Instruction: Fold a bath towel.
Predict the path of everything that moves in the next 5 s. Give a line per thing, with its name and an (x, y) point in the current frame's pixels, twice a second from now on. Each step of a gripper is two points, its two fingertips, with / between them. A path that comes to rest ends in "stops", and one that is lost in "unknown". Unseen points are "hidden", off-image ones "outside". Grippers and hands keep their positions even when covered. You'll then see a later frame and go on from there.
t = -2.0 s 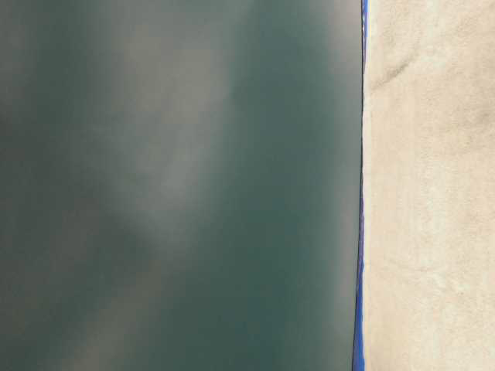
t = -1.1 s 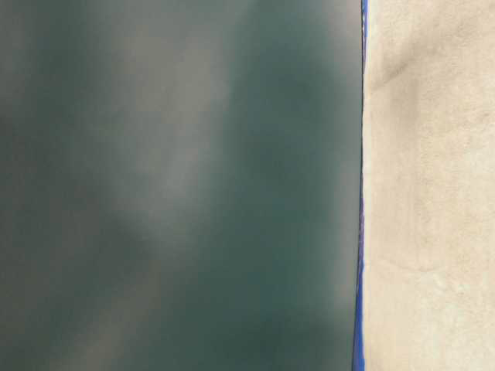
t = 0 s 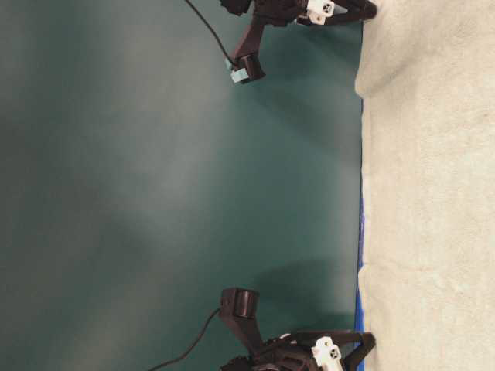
cream bath towel: (429, 185) (429, 186) (402, 187) (424, 184) (461, 176) (476, 166) (485, 157) stops
right gripper: (377, 12)/(375, 7) (376, 13)/(375, 11) (321, 8)/(320, 5) outside outside outside outside outside outside outside outside
left gripper: (374, 339)/(356, 332) (374, 339)/(370, 336) (313, 363)/(311, 359) outside outside outside outside outside outside outside outside

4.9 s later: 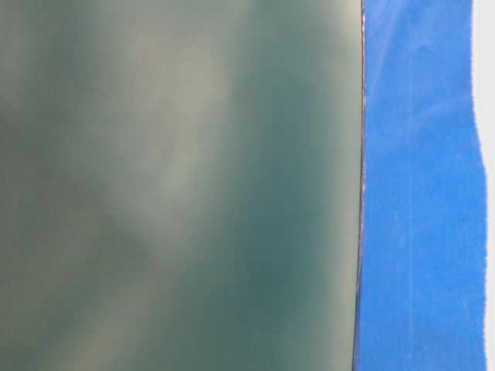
cream bath towel: (487, 155) (487, 155) (473, 201) (386, 178) (314, 194) (291, 202) (258, 192) (399, 174) (429, 155) (434, 157) (437, 158)
right gripper: outside outside outside outside outside (145, 32)/(148, 29) outside (256, 44)/(258, 39) (308, 109)/(310, 104) outside outside

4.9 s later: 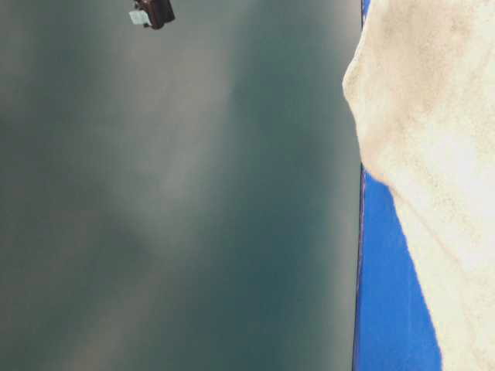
cream bath towel: (437, 158) (437, 158) (437, 158) (437, 158) (435, 156) (435, 158) (444, 173) (447, 182) stops
right gripper: outside outside outside outside outside (394, 39)/(394, 33) (458, 133)/(458, 126) (493, 207)/(493, 185) (402, 171)/(389, 139) (372, 129)/(362, 100) (380, 119)/(367, 89)

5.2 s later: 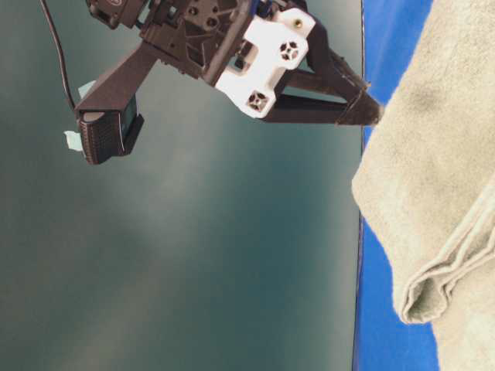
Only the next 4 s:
cream bath towel: (445, 182) (445, 182) (445, 182) (414, 182) (418, 180) (423, 179) stops
right gripper: (383, 115)/(370, 85) (384, 113)/(370, 85) (398, 14)/(383, 0) outside outside outside outside outside outside
left gripper: outside outside outside (344, 104)/(339, 96) (331, 109)/(316, 99) (318, 113)/(293, 101) (231, 169)/(206, 158) (125, 274)/(118, 268) outside

